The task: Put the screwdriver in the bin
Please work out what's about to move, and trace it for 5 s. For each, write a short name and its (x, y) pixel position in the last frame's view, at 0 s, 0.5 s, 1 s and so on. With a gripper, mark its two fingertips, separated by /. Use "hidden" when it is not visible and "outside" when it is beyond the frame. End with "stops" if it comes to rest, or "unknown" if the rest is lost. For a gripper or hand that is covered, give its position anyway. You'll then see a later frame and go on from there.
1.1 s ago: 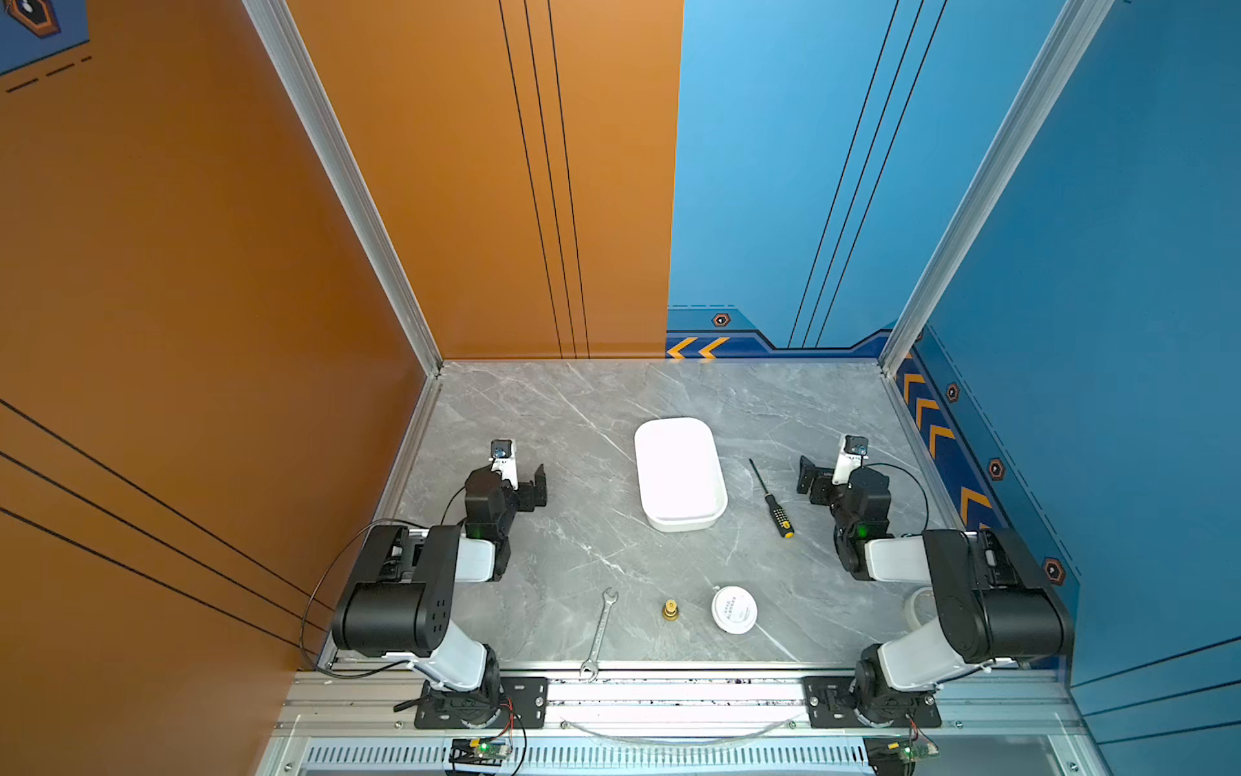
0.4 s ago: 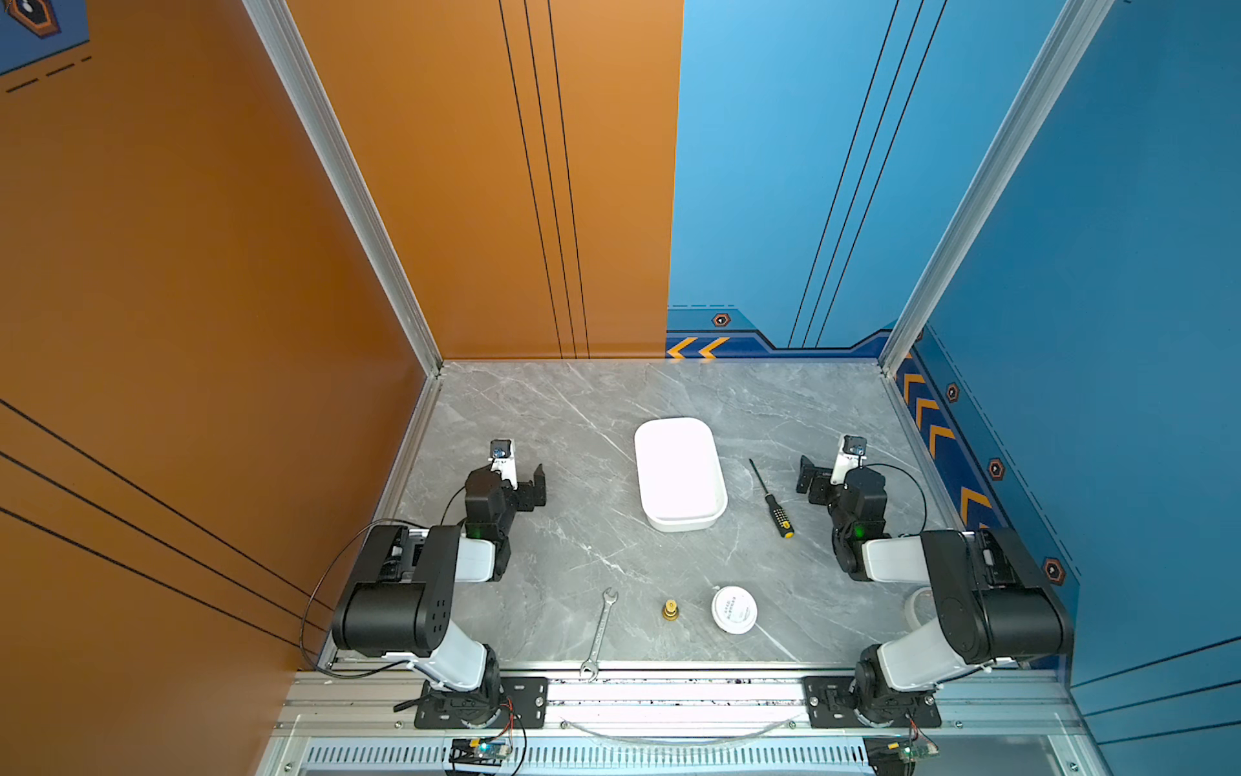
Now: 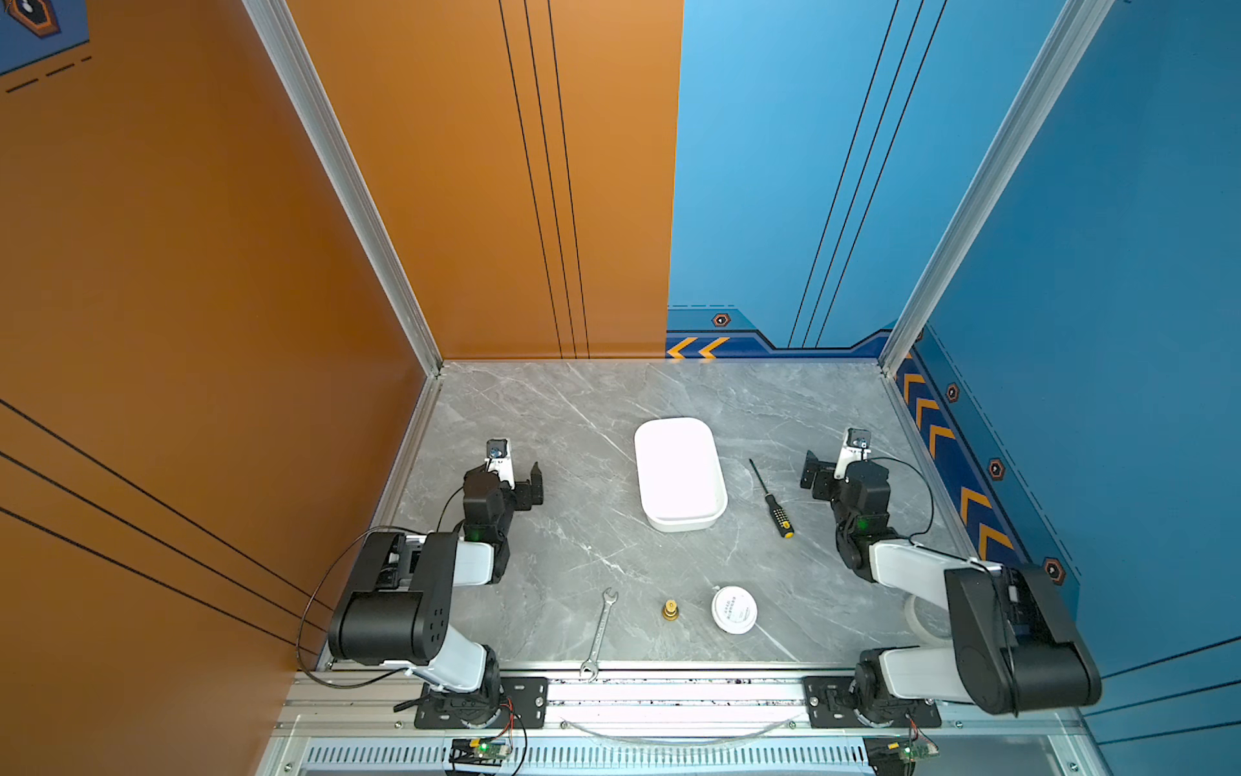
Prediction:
black and yellow screwdriver: (774, 502) (774, 502) (774, 502) (774, 502) (773, 502) (771, 502) (769, 496) (748, 474) (686, 448) (677, 473) (677, 479)
left gripper: (537, 462)/(485, 462) (549, 442)/(493, 436) (601, 473)/(564, 466) (633, 479)/(598, 468) (638, 479)/(603, 468) (638, 479)/(603, 468) (637, 481)/(602, 469) (635, 485)/(600, 471) (628, 488)/(593, 472) (618, 493)/(583, 475) (617, 493)/(582, 475)
right gripper: (809, 450)/(859, 456) (774, 454)/(816, 444) (766, 501)/(797, 485) (752, 512)/(779, 493) (753, 511)/(778, 498) (760, 516)/(779, 509) (761, 509)/(776, 507) (741, 490)/(756, 488) (680, 466)/(695, 464) (669, 490)/(685, 489) (669, 497)/(685, 495)

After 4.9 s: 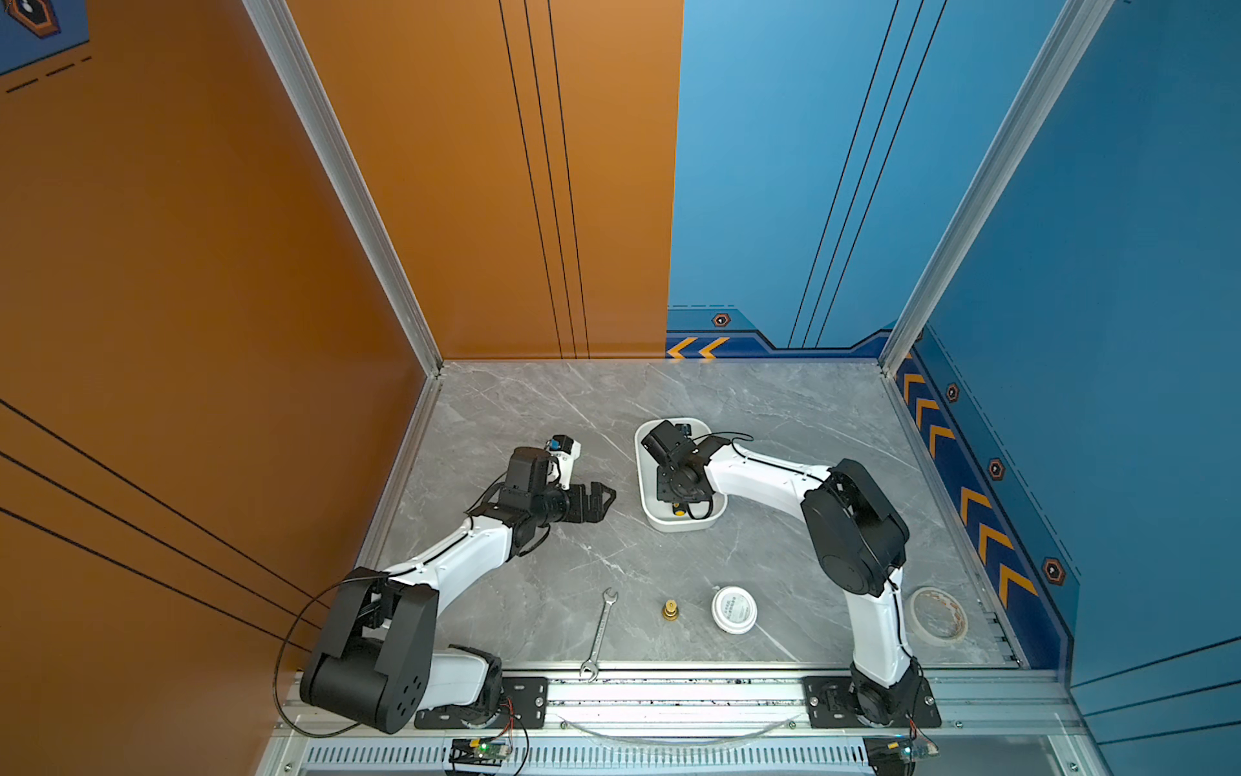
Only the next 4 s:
left gripper: (617, 493)/(582, 475) (617, 493)/(582, 475) (596, 484)/(557, 470) (558, 467)/(509, 461) (534, 474)/(478, 473) (528, 479)/(473, 479) (539, 471)/(485, 469) stops
right gripper: (669, 497)/(685, 495) (668, 498)/(685, 496) (710, 474)/(744, 470) (802, 451)/(850, 447) (815, 483)/(865, 483) (809, 470)/(860, 476) (805, 458)/(856, 465) stops

